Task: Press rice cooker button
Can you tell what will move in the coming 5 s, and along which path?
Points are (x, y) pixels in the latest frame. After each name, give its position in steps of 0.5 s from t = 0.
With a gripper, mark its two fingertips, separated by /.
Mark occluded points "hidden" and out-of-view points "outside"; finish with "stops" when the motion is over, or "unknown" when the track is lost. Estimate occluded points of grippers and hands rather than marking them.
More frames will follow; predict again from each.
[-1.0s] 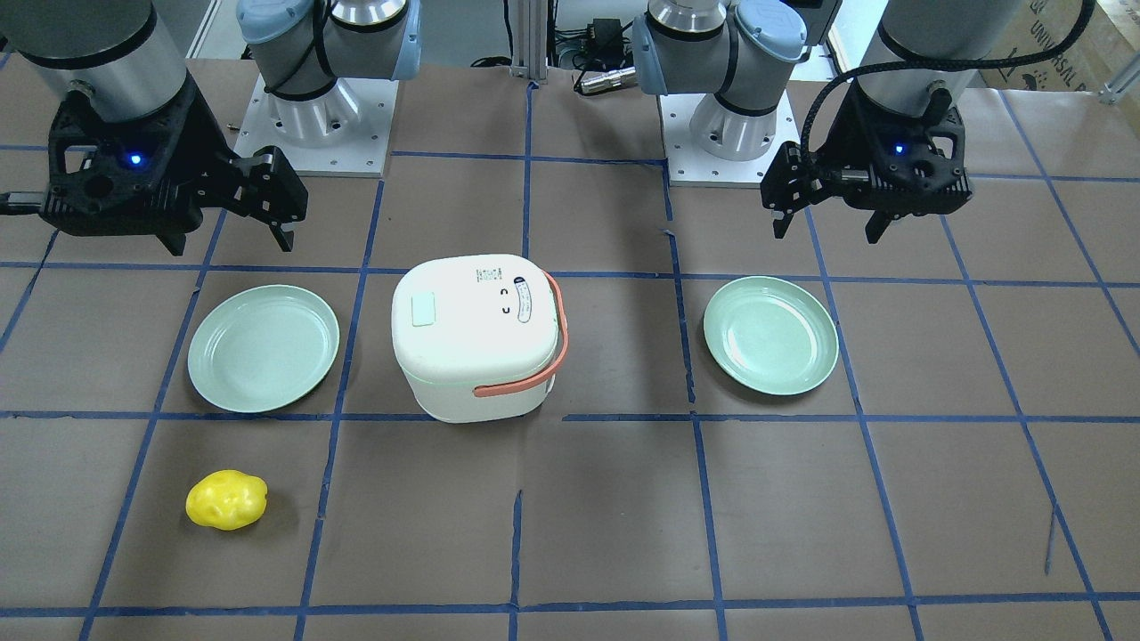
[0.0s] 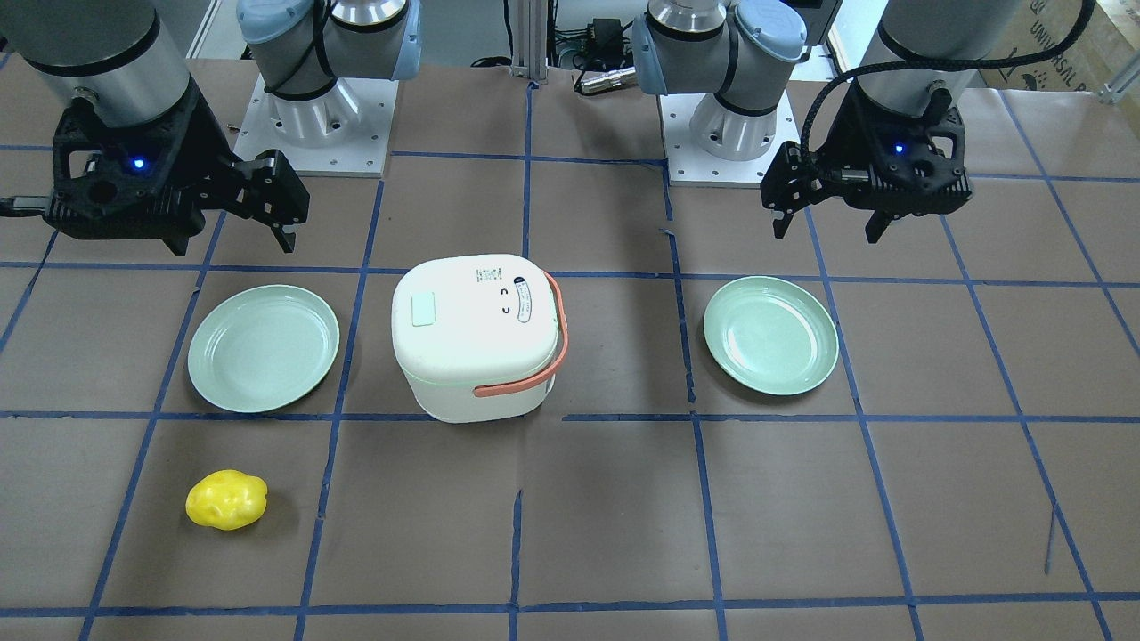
robot's right gripper: (286, 246)/(187, 247) (286, 247)/(187, 248) (285, 248)/(186, 249) (286, 249)/(191, 250) (297, 258)/(280, 258) (372, 290)/(371, 291) (394, 306)/(394, 306) (415, 314)/(414, 314) stops

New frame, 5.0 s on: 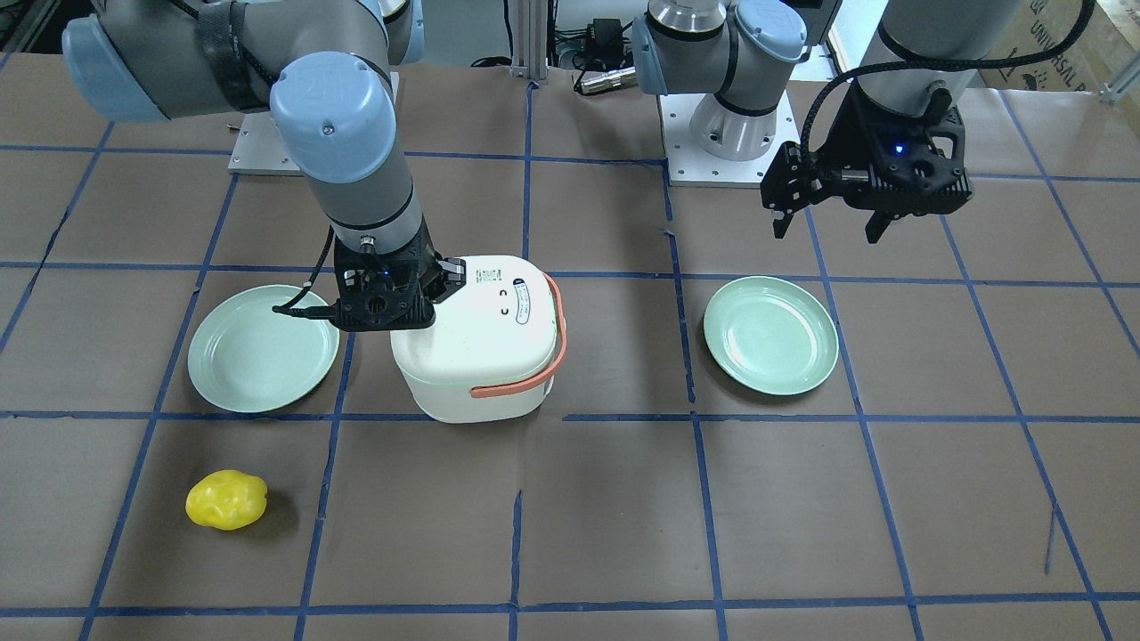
white rice cooker lid: (472, 317) (472, 317) (477, 308) (495, 288) (515, 272) (527, 269) (540, 266) stops
robot's right gripper: (417, 313)/(417, 313) (417, 315)/(416, 315) (423, 317)/(394, 318) (408, 309)/(330, 309) (364, 300)/(279, 299) (296, 284)/(207, 280) (289, 282)/(200, 277) (289, 282)/(200, 277) (288, 285)/(209, 281) (268, 285)/(238, 284) (292, 279)/(206, 274)

